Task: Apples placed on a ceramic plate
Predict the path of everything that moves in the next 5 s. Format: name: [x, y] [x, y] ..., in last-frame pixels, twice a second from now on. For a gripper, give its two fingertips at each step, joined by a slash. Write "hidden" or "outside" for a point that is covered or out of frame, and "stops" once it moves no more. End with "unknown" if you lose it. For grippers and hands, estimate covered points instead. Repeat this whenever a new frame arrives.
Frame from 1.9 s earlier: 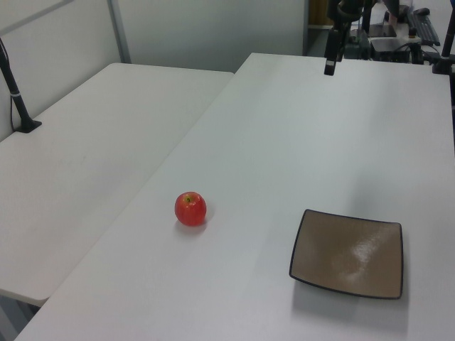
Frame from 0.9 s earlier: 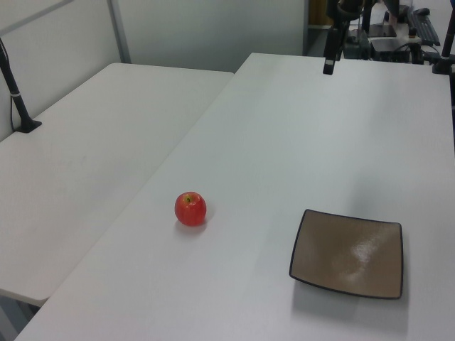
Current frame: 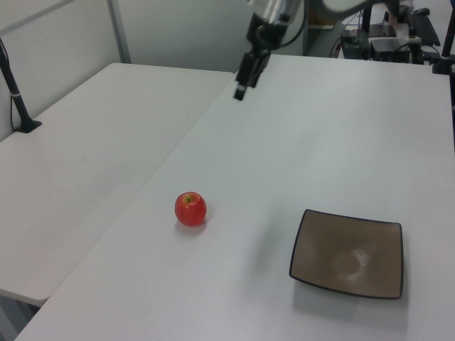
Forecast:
red apple: [191, 209] [191, 209] [191, 209] [191, 209] [191, 209] [190, 209] [189, 208] [185, 165] [209, 92] [264, 49] [344, 69]
gripper: [252, 87]/[239, 98] [213, 126]/[199, 140] [200, 171]/[186, 188] [195, 191]/[183, 211] [196, 195]/[185, 218] [194, 196]/[183, 220] [190, 199]/[182, 218] [183, 169]/[173, 186] [209, 77]/[194, 87] [269, 43]/[253, 50] [341, 64]/[336, 75]

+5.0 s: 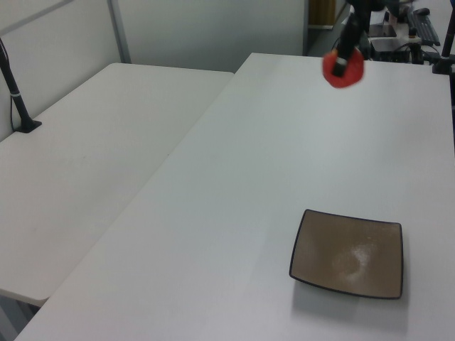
red apple: [343, 68] [378, 130] [385, 189] [364, 217] [352, 237] [347, 247] [349, 250] stops
gripper: [340, 64]/[335, 74] [374, 124]/[377, 140] [376, 182]/[385, 202] [357, 210]/[363, 231] [347, 227]/[346, 252] [342, 235]/[339, 260] [344, 229]/[338, 261] [334, 219]/[327, 249] [330, 158]/[308, 177] [361, 63]/[332, 73] [375, 14]/[355, 22]

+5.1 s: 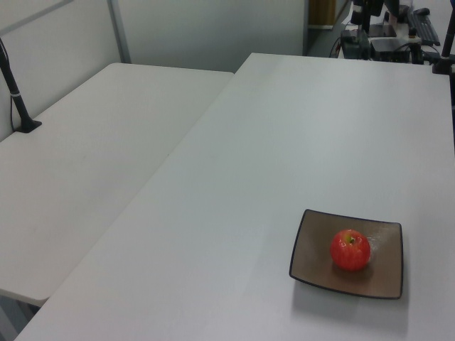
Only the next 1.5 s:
gripper: [373, 16]/[356, 24] [350, 41]/[342, 52] [339, 57]/[333, 70] [338, 57]/[334, 69]

